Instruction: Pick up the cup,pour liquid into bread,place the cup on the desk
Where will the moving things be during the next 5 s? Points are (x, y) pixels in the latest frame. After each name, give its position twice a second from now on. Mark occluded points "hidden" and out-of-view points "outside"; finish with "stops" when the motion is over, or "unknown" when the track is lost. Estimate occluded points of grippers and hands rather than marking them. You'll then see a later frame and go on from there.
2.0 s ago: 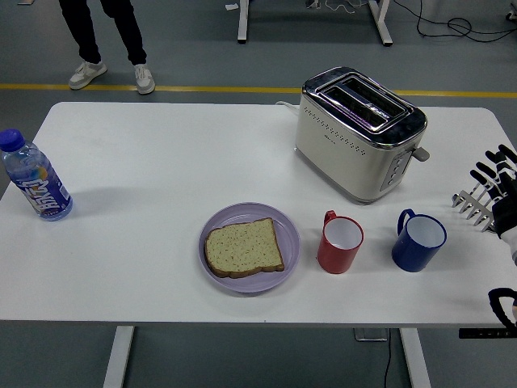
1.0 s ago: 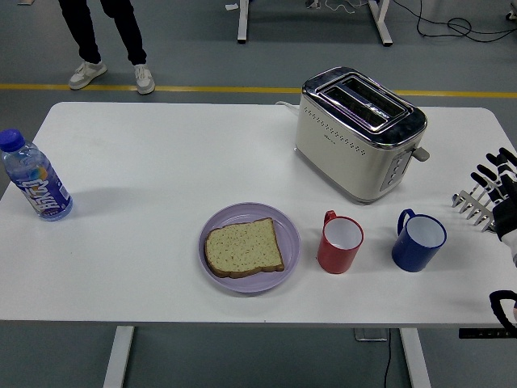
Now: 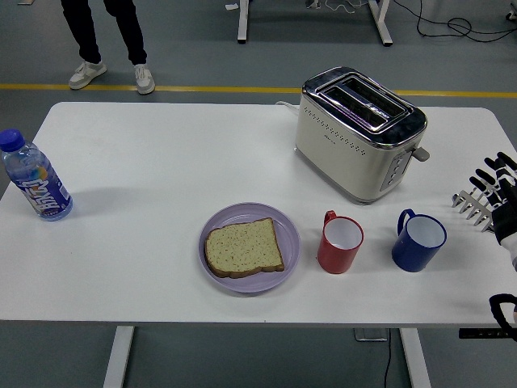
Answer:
right robot hand: (502, 179) (502, 178) (504, 177) (505, 176) (508, 177) (509, 173) (498, 175) (443, 191) (420, 212) (415, 221) (411, 228)

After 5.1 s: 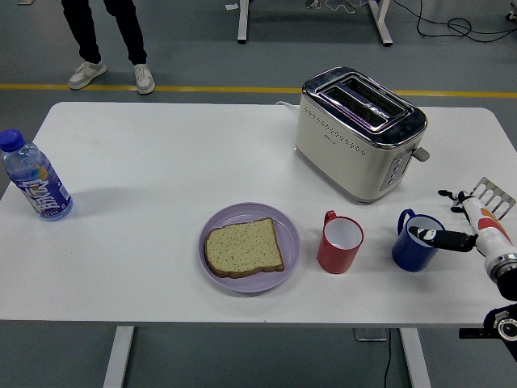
right robot hand: (410, 230) (402, 232) (398, 235) (395, 236) (396, 233) (402, 228) (397, 234) (393, 237) (390, 240) stops

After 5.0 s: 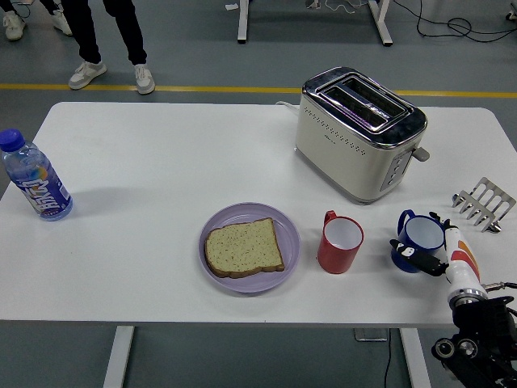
blue mug: (418, 242) (418, 242) (417, 242) (415, 242) (415, 240) (415, 240) (414, 240) (417, 238) (433, 222) (457, 199) (429, 172)
right robot hand: (391, 242) (392, 244) (391, 245) (389, 245) (389, 239) (389, 238) (389, 237) (392, 233) (408, 218) (431, 197) (399, 176)

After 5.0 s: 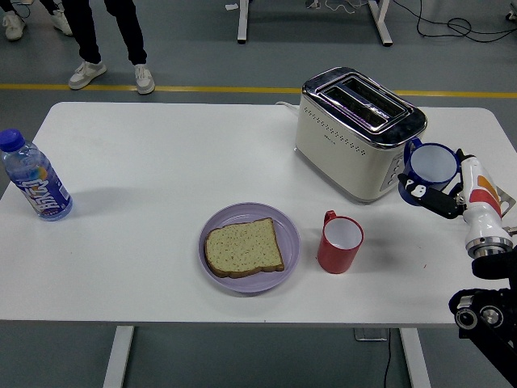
blue mug: (429, 172) (380, 152) (344, 151) (302, 156) (285, 167) (282, 159) (266, 155) (249, 142) (247, 142) (252, 156) (259, 151)
right robot hand: (399, 176) (351, 167) (319, 171) (284, 178) (272, 189) (273, 180) (266, 177) (252, 163) (250, 163) (253, 179) (251, 178)

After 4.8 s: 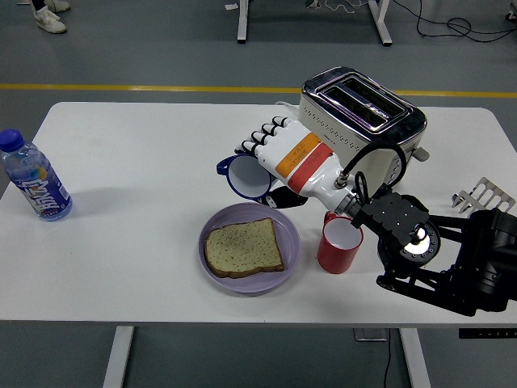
blue mug: (256, 174) (263, 118) (332, 122) (391, 149) (428, 172) (434, 194) (433, 211) (431, 227) (423, 233) (420, 236) (417, 238)
right robot hand: (256, 199) (242, 147) (310, 133) (368, 153) (401, 177) (409, 200) (408, 215) (406, 230) (398, 236) (395, 239) (392, 241)

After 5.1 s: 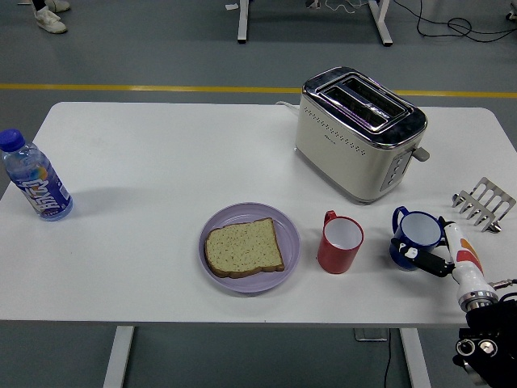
right robot hand: (392, 241) (391, 242) (392, 243) (393, 243) (393, 244) (394, 245) (394, 245) (395, 244) (393, 247) (398, 250) (402, 258)

